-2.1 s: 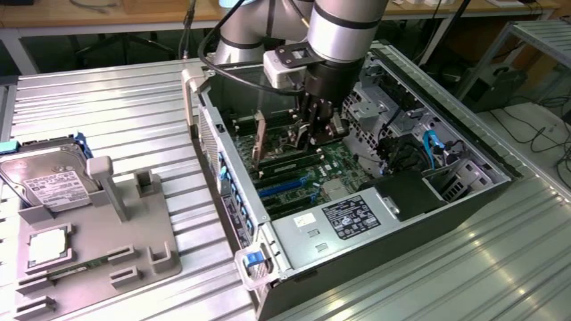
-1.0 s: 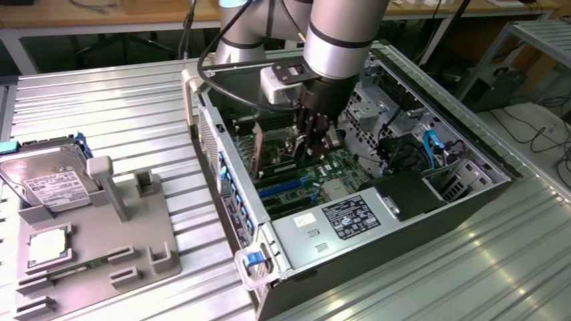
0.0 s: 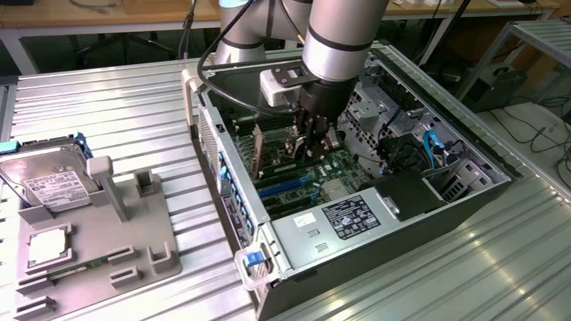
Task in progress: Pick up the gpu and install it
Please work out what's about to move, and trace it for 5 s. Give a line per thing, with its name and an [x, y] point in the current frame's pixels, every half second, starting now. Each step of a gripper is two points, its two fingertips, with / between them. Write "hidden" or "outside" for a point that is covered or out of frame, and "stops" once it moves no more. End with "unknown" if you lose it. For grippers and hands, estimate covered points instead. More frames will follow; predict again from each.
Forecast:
graphics card with metal bracket: [295, 153] [296, 154] [296, 156] [294, 159] [293, 162] [289, 166] [284, 171] [280, 174] stops
gripper: [303, 151]/[307, 159] [302, 151]/[307, 159] [303, 153]/[307, 161] [302, 155]/[306, 164] [301, 158]/[305, 166] [294, 169]/[298, 177] [288, 174]/[292, 182] stops

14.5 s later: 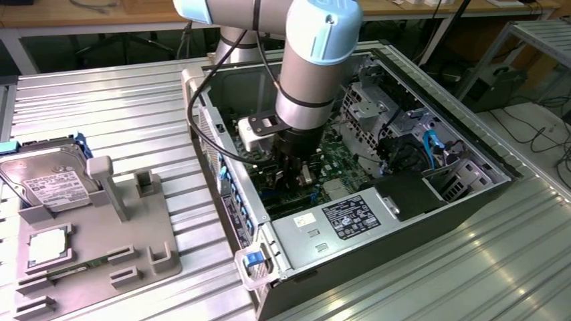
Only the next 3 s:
graphics card with metal bracket: [277, 182] [277, 183] [277, 182] [279, 178] [282, 173] stops
gripper: [282, 181]/[286, 189] [282, 181]/[286, 189] [282, 179]/[287, 190] [284, 173]/[289, 184] [286, 166]/[292, 177] [289, 160]/[295, 171] [289, 161]/[294, 170]

